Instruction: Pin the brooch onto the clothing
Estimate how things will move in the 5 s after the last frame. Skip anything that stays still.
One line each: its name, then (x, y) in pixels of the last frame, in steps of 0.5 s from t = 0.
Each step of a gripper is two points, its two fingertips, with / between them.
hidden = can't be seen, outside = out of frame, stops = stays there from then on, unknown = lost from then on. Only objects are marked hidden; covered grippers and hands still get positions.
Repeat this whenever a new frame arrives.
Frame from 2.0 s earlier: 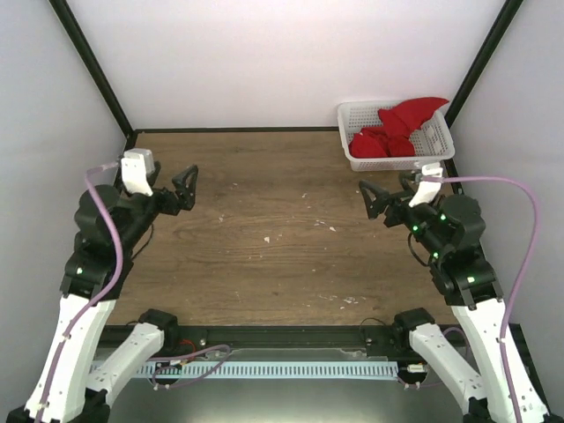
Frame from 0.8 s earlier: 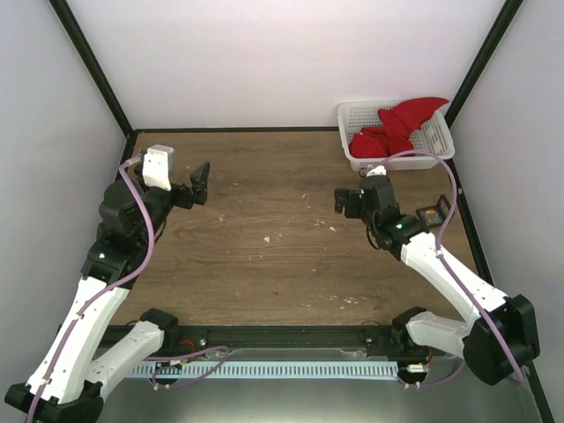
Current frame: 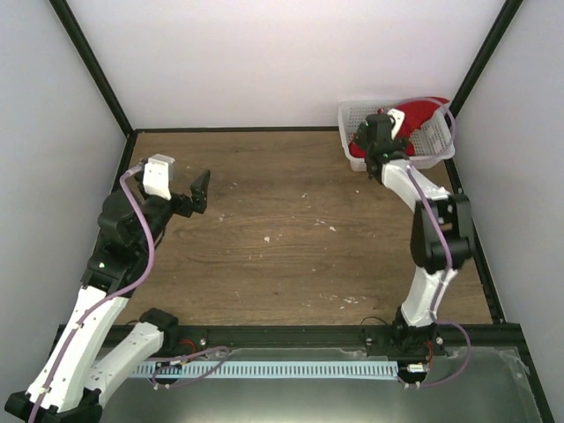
red t-shirt: (394, 130) (394, 130) (387, 127) (368, 125) (341, 128) (316, 148) (304, 235) (306, 241) (305, 241) (304, 240) (298, 232)
left gripper: (208, 169)/(209, 174) (211, 171)/(211, 176) (211, 171)/(211, 176) (210, 171)/(210, 176) (204, 169)/(205, 175) (201, 168)/(202, 173) (217, 174)/(218, 179) (275, 213)/(274, 217) (309, 224)/(306, 231) (296, 213)/(293, 220) (277, 200)/(275, 209)
right gripper: (360, 129)/(356, 142) (361, 134)/(359, 145) (360, 117)/(358, 123) (351, 85)/(349, 91) (341, 69)/(340, 74) (328, 82)/(328, 87) (306, 214)/(307, 218) (325, 228)/(327, 234) (334, 250)/(334, 255) (335, 257)/(336, 261) (332, 246)/(333, 250)

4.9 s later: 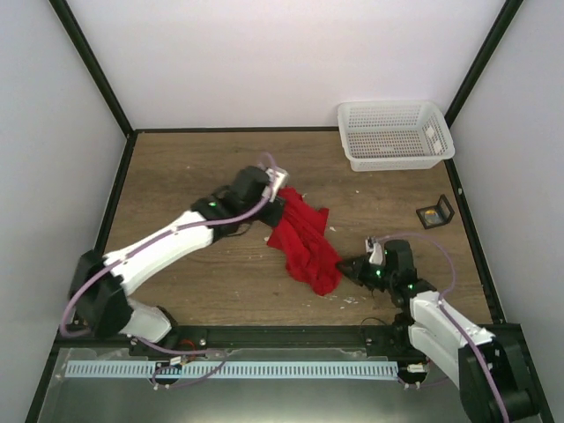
red t-shirt: (302, 239) (273, 190) (267, 207) (265, 221) (264, 222) (253, 226) (236, 214) (218, 198) (208, 195) (205, 209) (233, 232)
left gripper: (285, 203)/(282, 211) (230, 186)/(229, 190) (239, 200)/(237, 204) (287, 192)/(286, 196) (274, 169)/(274, 172) (242, 159)/(242, 163) (211, 140)/(211, 144) (188, 121)/(189, 125) (178, 117)/(179, 121) (104, 157)/(108, 161) (135, 154)/(139, 158)
right gripper: (336, 263)/(337, 266) (310, 141)/(310, 146) (291, 122)/(292, 127) (281, 142)/(282, 148) (278, 149)/(279, 154) (289, 221)/(290, 226) (274, 256)/(277, 264) (249, 254)/(253, 264) (241, 241)/(244, 247) (286, 199)/(287, 205) (313, 154)/(313, 161)

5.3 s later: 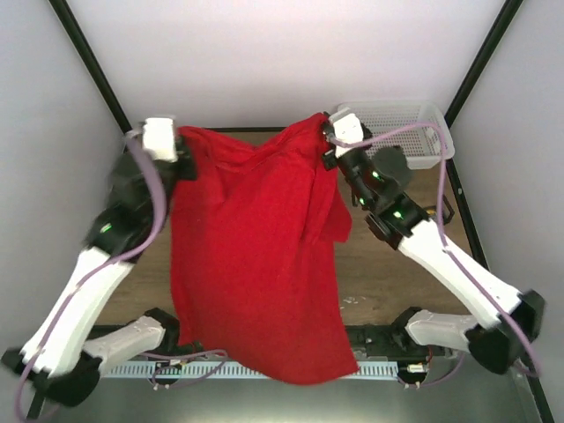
red t-shirt: (258, 249) (266, 229) (266, 225) (266, 226) (267, 231) (268, 236) (268, 238) (268, 242) stops
left gripper: (185, 139)/(189, 143) (208, 145)/(209, 154) (246, 202)/(247, 210) (241, 237)/(242, 244) (232, 242)/(233, 248) (234, 240)/(235, 246) (248, 225)/(250, 233) (266, 184)/(268, 192) (277, 155)/(278, 163) (268, 123)/(269, 129) (257, 146)/(258, 152)
right gripper: (323, 126)/(323, 132) (295, 142)/(299, 154) (290, 193)/(291, 201) (297, 230)/(298, 235) (301, 243)/(301, 247) (298, 244)/(299, 248) (296, 237)/(297, 241) (297, 218)/(298, 222) (299, 224)/(300, 228) (301, 227)/(302, 232) (291, 201)/(292, 206)

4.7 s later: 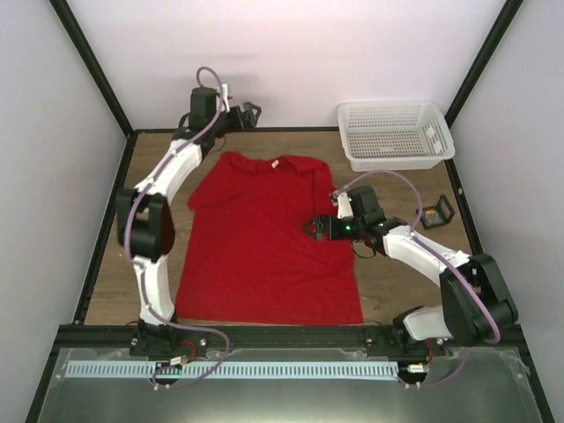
red t-shirt: (268, 243) (268, 243) (268, 243) (269, 240) (269, 239) (269, 239) (269, 239) (269, 239) (265, 236) (257, 230) (251, 225)
left gripper: (259, 107)/(260, 113) (258, 164)/(258, 170) (265, 158)/(265, 162) (256, 138)/(256, 142) (233, 133)/(234, 143) (256, 165)/(254, 179) (258, 176)/(255, 190) (257, 178)/(253, 192) (247, 178)/(244, 188) (231, 174)/(228, 180) (204, 152)/(202, 158)
right gripper: (302, 226)/(303, 230) (282, 183)/(283, 189) (269, 160)/(270, 165) (270, 151)/(271, 155) (273, 135)/(275, 141) (271, 170)/(272, 176) (285, 208)/(286, 213) (284, 210)/(285, 213) (283, 212)/(284, 216) (281, 217)/(282, 221) (281, 220)/(282, 225)

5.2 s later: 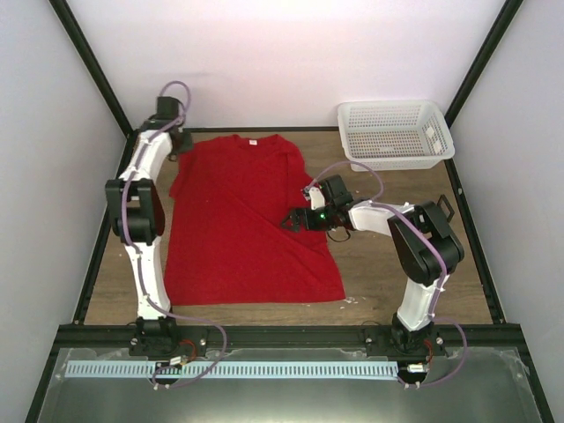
red t-shirt: (248, 223) (243, 220) (242, 220) (240, 224) (235, 231) stops
left gripper: (191, 142)/(189, 147) (159, 153)/(161, 162) (205, 211)/(207, 219) (196, 226)/(198, 233) (203, 223)/(204, 230) (207, 219)/(208, 226) (212, 214)/(212, 221) (214, 212)/(214, 219) stops
right gripper: (281, 222)/(282, 226) (282, 221)/(283, 225) (282, 217)/(283, 221) (280, 229)/(282, 236) (274, 199)/(279, 212) (279, 197)/(282, 211) (284, 195)/(286, 210) stops

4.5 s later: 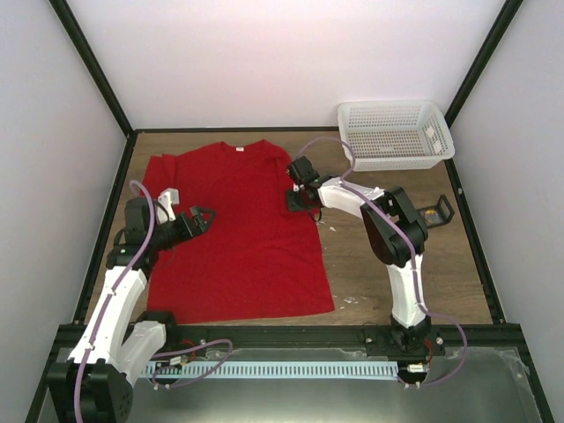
left gripper: (214, 211)/(214, 217) (213, 208)/(213, 215) (213, 208)/(213, 215) (214, 209)/(215, 216) (209, 196)/(211, 203) (208, 160)/(210, 166) (227, 135)/(228, 140) (232, 134)/(233, 139) (223, 131)/(224, 135) (224, 122)/(225, 127) (223, 125)/(225, 131)
right gripper: (286, 194)/(288, 209) (286, 195)/(288, 209) (290, 195)/(292, 202) (303, 168)/(305, 174) (311, 147)/(314, 153) (305, 134)/(308, 143) (286, 144)/(289, 154) (276, 190)/(277, 195) (282, 214)/(283, 218) (294, 183)/(295, 188) (299, 174)/(300, 179)

